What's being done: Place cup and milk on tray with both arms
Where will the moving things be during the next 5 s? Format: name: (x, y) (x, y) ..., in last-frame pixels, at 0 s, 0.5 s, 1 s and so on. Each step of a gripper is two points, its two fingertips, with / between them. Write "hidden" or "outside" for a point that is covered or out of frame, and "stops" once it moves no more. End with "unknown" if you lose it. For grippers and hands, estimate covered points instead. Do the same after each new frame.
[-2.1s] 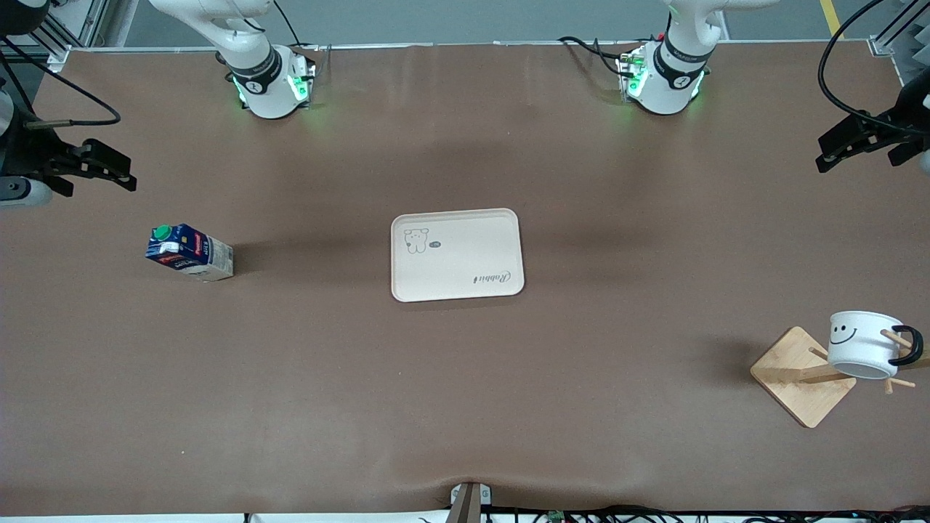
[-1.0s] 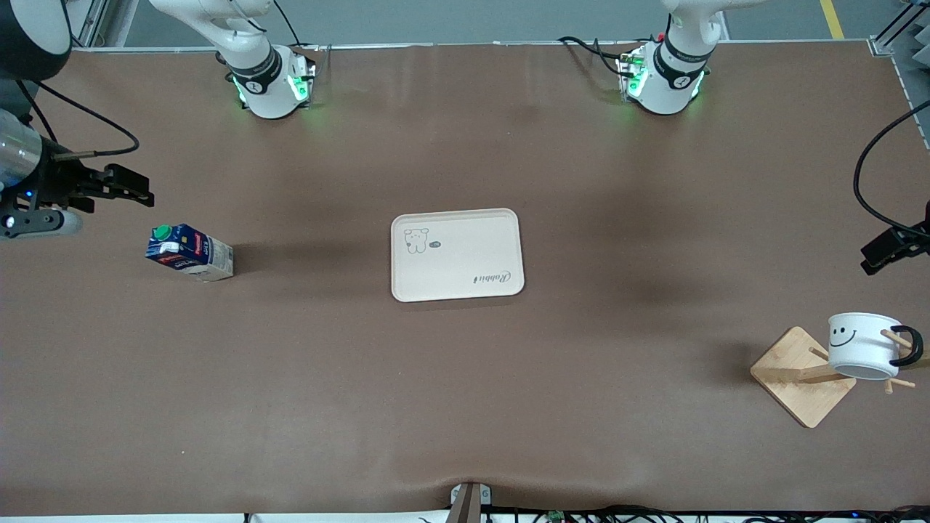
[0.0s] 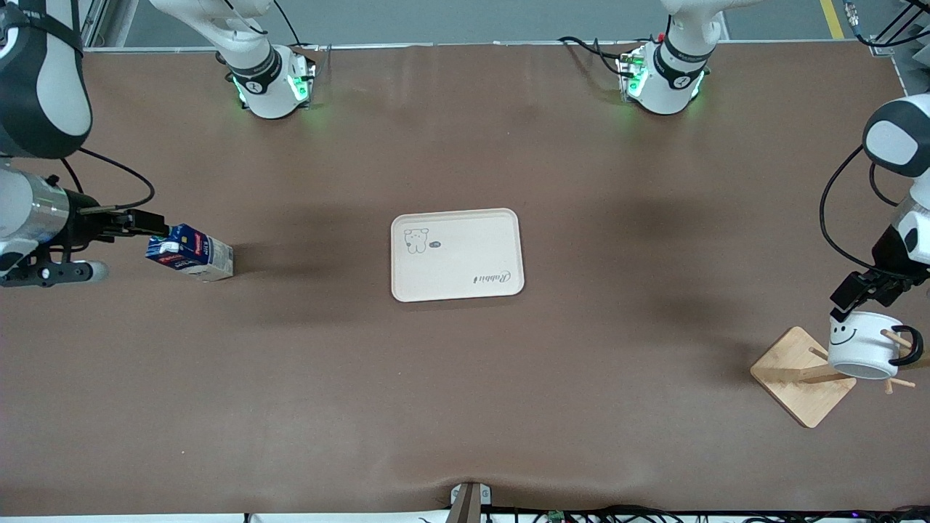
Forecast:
blue milk carton: (190, 253) (190, 253) (190, 253) (190, 253) (190, 253) (191, 253) (191, 253) (186, 253) (170, 254) (145, 257) (208, 241)
white smiley cup: (869, 344) (869, 345) (864, 349) (858, 354) (821, 335) (735, 308) (635, 279) (570, 260) hidden hidden hidden
robot's left gripper: (840, 318)/(881, 304) (827, 335)/(862, 323) (828, 337)/(838, 334) (817, 341)/(821, 340) (781, 319)/(786, 318) (728, 287)/(732, 287) (615, 248)/(620, 247) (525, 232)/(529, 231) (490, 213)/(494, 212) (475, 210)/(478, 209) (471, 218)/(489, 213)
robot's right gripper: (114, 236)/(165, 232) (128, 252)/(176, 248) (135, 256)/(182, 251) (146, 253)/(191, 248) (137, 250)/(182, 244) (139, 243)/(182, 237) (149, 246)/(192, 240) (158, 245)/(185, 241) (131, 246)/(160, 242) (103, 246)/(136, 242) (144, 230)/(179, 226)

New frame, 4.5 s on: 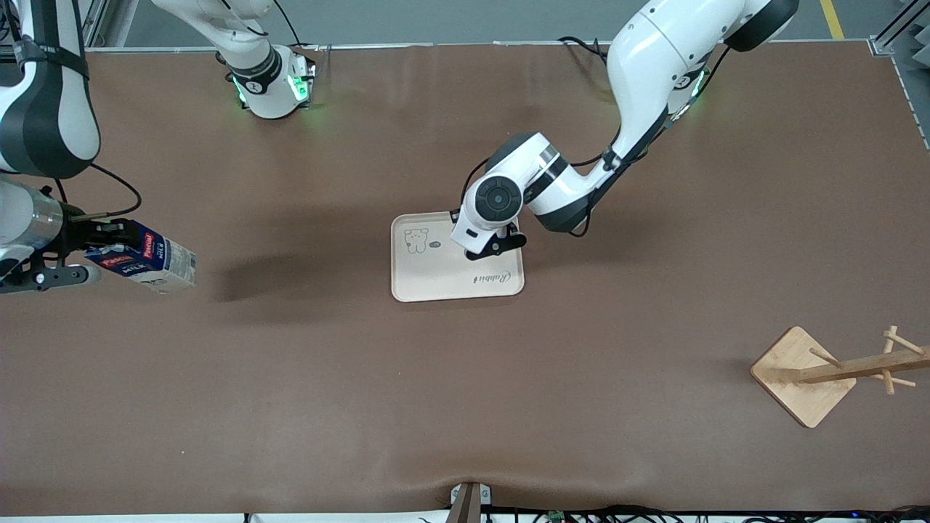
blue milk carton: (144, 257) (212, 240) (280, 222) (347, 208) (399, 215) (419, 226) stops
robot's left gripper: (475, 211)/(478, 210) (470, 219)/(490, 214) (461, 243)/(499, 231) (569, 289)/(613, 272) (692, 289)/(745, 272) (767, 245)/(828, 229) (778, 220)/(844, 206) (801, 201)/(869, 194) (803, 168)/(869, 161) stops
robot's right gripper: (103, 246)/(137, 241) (148, 229)/(184, 225) (240, 209)/(274, 209) (324, 188)/(355, 190) (377, 195)/(406, 196) (400, 211)/(427, 211) (404, 219)/(433, 220) (397, 221)/(439, 222) (394, 213)/(440, 212) (304, 228)/(355, 233) (148, 229)/(202, 228)

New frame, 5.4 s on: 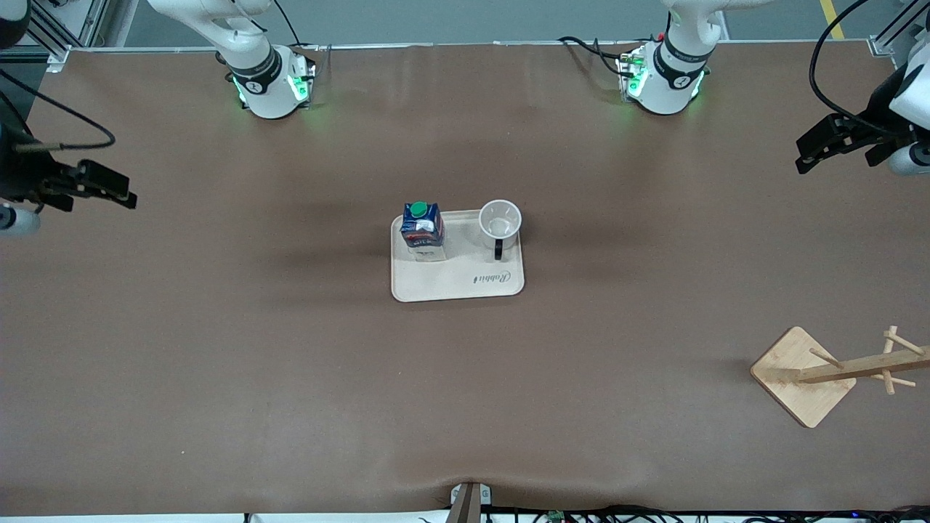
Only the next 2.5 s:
robot's right gripper: (75, 206)/(134, 203) (70, 145)/(131, 138) (50, 165)/(113, 159) (33, 174)/(96, 166) (28, 172)/(92, 164) (14, 170)/(80, 162)

